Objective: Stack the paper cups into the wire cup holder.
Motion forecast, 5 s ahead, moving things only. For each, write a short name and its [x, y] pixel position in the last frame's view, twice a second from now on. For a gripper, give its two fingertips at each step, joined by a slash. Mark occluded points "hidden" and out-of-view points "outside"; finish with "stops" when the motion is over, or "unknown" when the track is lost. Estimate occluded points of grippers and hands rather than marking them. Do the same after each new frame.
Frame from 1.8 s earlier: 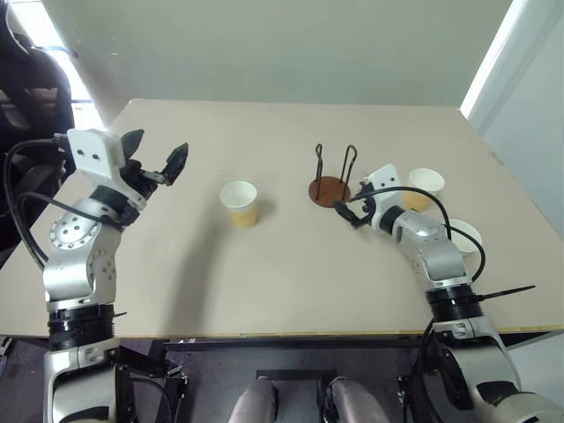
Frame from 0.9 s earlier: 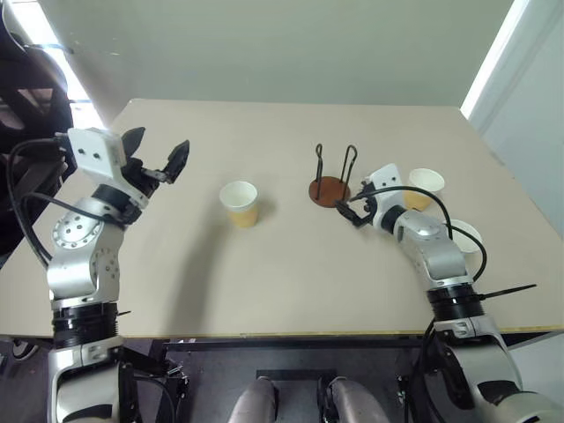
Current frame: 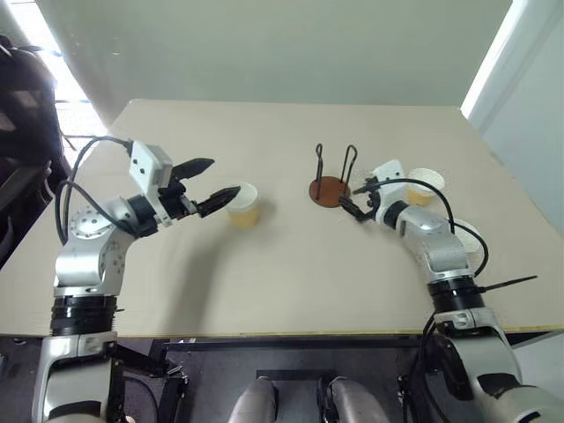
wire cup holder with wooden base: [331, 180] [331, 180] [331, 180] [331, 181] [330, 186] [322, 201] [334, 204] [335, 208] [333, 213] [330, 218] [325, 224]
left gripper: [214, 160]/[241, 187] [214, 166]/[237, 195] [211, 167]/[231, 198] [210, 167]/[228, 200] [210, 168]/[228, 201] [208, 168]/[226, 202] [207, 168]/[225, 200] stops
right gripper: [365, 179]/[339, 197] [358, 175]/[332, 192] [347, 175]/[324, 186] [340, 176]/[328, 183] [341, 181]/[337, 186] [336, 195]/[332, 199] [347, 200]/[344, 204] [349, 204]/[345, 208] [347, 209]/[344, 213] [344, 214]/[341, 218] [339, 220]/[335, 224]

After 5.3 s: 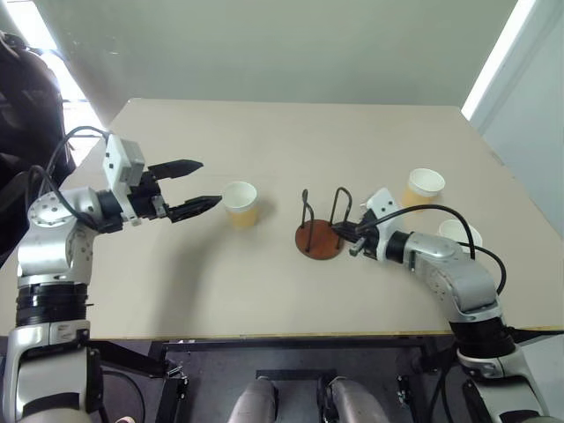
yellow and white paper cup: [422, 189] [422, 189] [422, 189] [422, 189] [422, 189] [422, 189] [422, 189] [417, 188] [406, 184] [385, 172] [359, 168]
left gripper: [204, 164]/[222, 197] [205, 168]/[222, 202] [210, 177]/[221, 211] [214, 179]/[222, 212] [217, 174]/[226, 210] [222, 171]/[230, 208] [227, 167]/[234, 205] [231, 168]/[237, 206] [232, 171]/[239, 208] [242, 171]/[247, 209] [254, 173]/[257, 210]
right gripper: [335, 223]/[331, 227] [332, 231]/[328, 240] [357, 215]/[354, 224] [391, 184]/[386, 207] [421, 166]/[419, 204] [421, 176]/[421, 206] [421, 187]/[423, 208] [417, 192]/[417, 206] [410, 188]/[407, 200] [393, 178]/[389, 190] [370, 173]/[365, 188]

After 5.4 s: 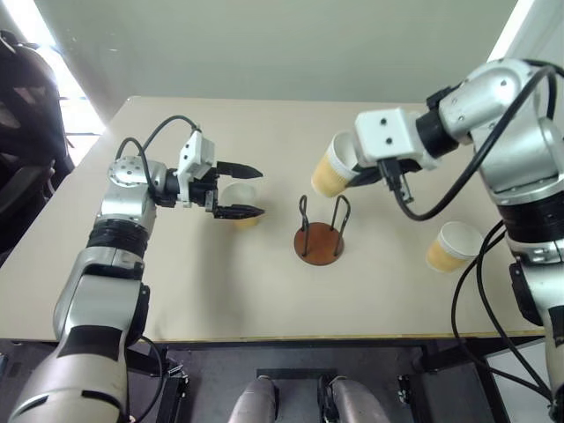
yellow and white paper cup: [338, 165] [333, 185] [329, 197] [322, 225] stops
left gripper: [263, 174]/[265, 211] [259, 175]/[262, 212] [255, 176]/[257, 213] [252, 176]/[254, 213] [245, 179]/[246, 216] [239, 182]/[239, 219] [228, 186]/[222, 224] [228, 181]/[217, 217] [228, 189]/[215, 220] [231, 192]/[221, 214] [235, 194]/[226, 208]
right gripper: [352, 169]/[346, 186] [345, 189]/[342, 203] [337, 199]/[339, 212] [327, 203]/[337, 224] [329, 168]/[336, 205] [331, 134]/[335, 187] [336, 149]/[342, 199] [343, 162]/[353, 210] [344, 167]/[355, 214] stops

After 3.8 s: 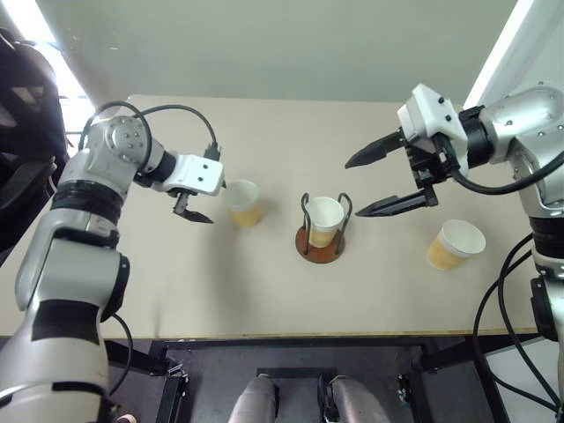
wire cup holder with wooden base: [318, 233] [318, 233] [318, 233] [318, 233] [324, 232] stops
yellow and white paper cup: [243, 204] [242, 200] [241, 197] [241, 196] [261, 166] [298, 152] [331, 156] [342, 172] [339, 177] [332, 182] [328, 190]
yellow and white paper cup: [454, 244] [454, 244] [454, 244] [454, 244] [459, 245] [460, 245] [465, 246] stops
left gripper: [227, 188]/[213, 222] [230, 191]/[219, 216] [233, 193]/[224, 210] [236, 197]/[229, 206] [257, 170]/[255, 181] [291, 158]/[290, 169] [320, 157]/[320, 172] [332, 172]/[329, 186] [328, 177]/[325, 191] [322, 183]/[318, 195] [318, 190]/[313, 201]
right gripper: [345, 167]/[355, 214] [344, 167]/[355, 215] [344, 168]/[355, 215] [344, 168]/[356, 216] [355, 187]/[368, 232] [378, 180]/[387, 223] [392, 187]/[402, 229] [400, 190]/[410, 232] stops

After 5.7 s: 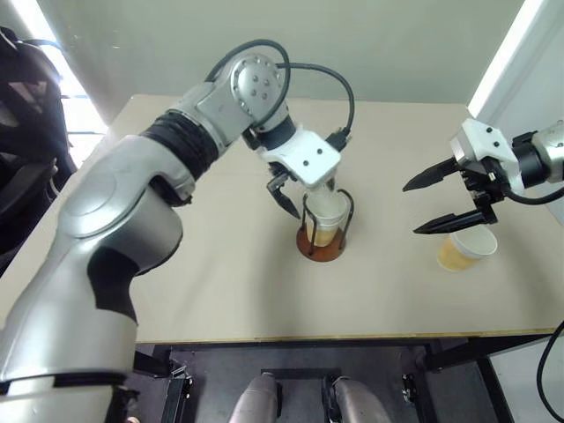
yellow and white paper cup: [466, 247] [466, 247] [466, 247] [463, 243] [463, 243] [465, 242] [449, 222] [418, 174] [374, 158] [346, 163] [337, 182]
left gripper: [333, 189]/[300, 219] [337, 64]/[339, 110] [309, 151]/[300, 189] [318, 152]/[308, 191] [309, 152]/[301, 191] [289, 155]/[284, 194] [264, 168]/[262, 204] [267, 178]/[263, 213] [275, 185]/[271, 221] stops
right gripper: [403, 189]/[413, 231] [410, 187]/[415, 226] [441, 201]/[449, 241] [464, 226]/[479, 264] [464, 236]/[476, 268] [471, 245]/[474, 261] [458, 227]/[457, 238] [431, 185]/[427, 195] [388, 171]/[385, 181] [361, 175]/[357, 185] [352, 191]/[350, 202]

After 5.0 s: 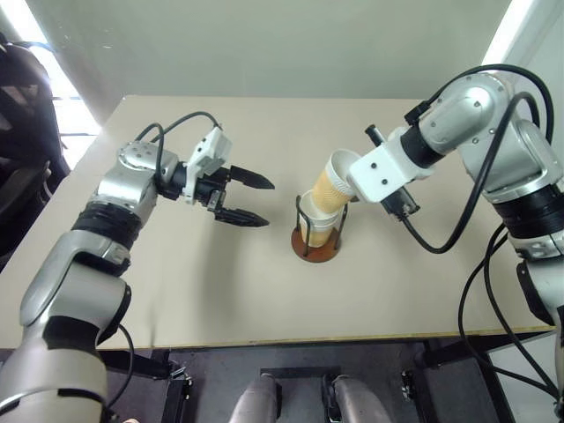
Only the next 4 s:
yellow and white paper cup: [337, 182] [325, 188] [324, 189] [329, 190] [318, 209] stops
left gripper: [274, 187]/[270, 223] [268, 184]/[264, 219] [265, 174]/[261, 211] [262, 169]/[259, 205] [261, 170]/[257, 206] [243, 134]/[252, 164] [199, 127]/[221, 145] [181, 138]/[210, 150] [193, 149]/[220, 164]
right gripper: [352, 191]/[350, 202] [342, 194]/[340, 206] [341, 195]/[339, 206] [344, 197]/[342, 208] [326, 197]/[343, 217] [347, 154]/[347, 177] [393, 146]/[379, 160] [400, 158]/[385, 169] [401, 163]/[385, 174]

